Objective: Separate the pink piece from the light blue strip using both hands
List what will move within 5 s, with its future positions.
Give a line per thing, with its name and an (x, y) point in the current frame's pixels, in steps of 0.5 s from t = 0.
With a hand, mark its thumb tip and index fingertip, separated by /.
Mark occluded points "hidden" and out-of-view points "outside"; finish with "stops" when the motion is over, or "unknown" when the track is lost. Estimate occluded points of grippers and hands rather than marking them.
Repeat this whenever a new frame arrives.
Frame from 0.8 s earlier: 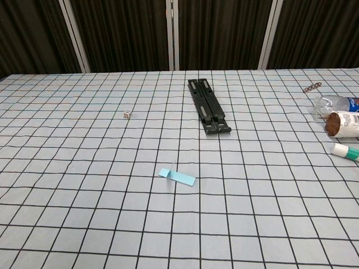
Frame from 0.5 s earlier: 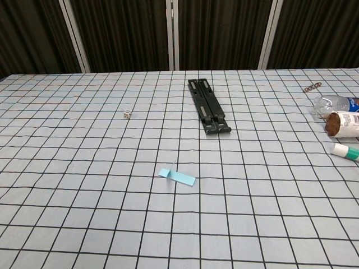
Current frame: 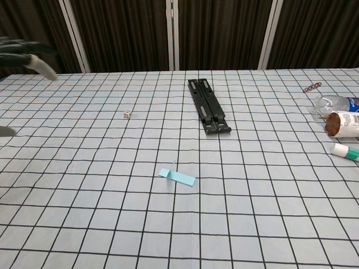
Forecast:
light blue paper strip: (171, 170) (171, 170) (171, 170) (171, 170) (171, 170) (172, 168) (177, 154) (185, 120) (202, 74) (225, 66) (237, 68)
pink paper strip: (177, 178) (177, 178) (177, 178) (177, 178) (177, 178) (181, 177) (185, 165) (189, 134) (204, 96) (222, 87) (231, 89)
left robot hand: (15, 132)/(56, 78) (123, 143)/(152, 126) (165, 165)/(188, 159) (165, 164)/(186, 160) (168, 165)/(180, 163) (170, 164)/(174, 163) (176, 149)/(175, 149) (185, 112)/(184, 110) (201, 65)/(201, 62) (227, 57)/(227, 53) (240, 61)/(238, 56)
right robot hand: outside outside outside outside outside outside outside outside (324, 126)/(301, 85) (264, 117)/(254, 90) (258, 105)/(251, 83)

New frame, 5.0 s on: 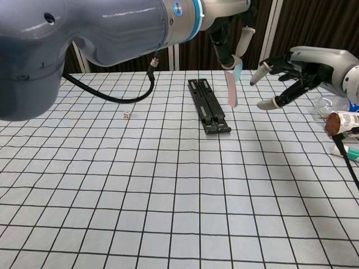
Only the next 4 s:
light blue paper strip: (237, 68) (239, 72) (243, 75) (249, 73) (253, 72) (260, 63) (237, 38) (182, 47) (105, 186)
pink paper strip: (231, 89) (235, 92) (240, 95) (248, 95) (252, 95) (258, 102) (270, 110) (283, 123) (284, 155)
left robot hand: (240, 61)/(238, 56) (242, 64)/(240, 59) (245, 66)/(244, 62) (251, 65)/(249, 60) (254, 66)/(253, 61) (256, 57)/(255, 53) (228, 33)/(227, 28) (172, 25)/(177, 9) (100, 90)/(127, 29)
right robot hand: (258, 105)/(251, 83) (254, 103)/(250, 88) (251, 101)/(250, 92) (249, 102)/(251, 89) (250, 100)/(253, 88) (256, 107)/(258, 93) (269, 116)/(269, 102) (289, 121)/(287, 99) (323, 117)/(314, 57)

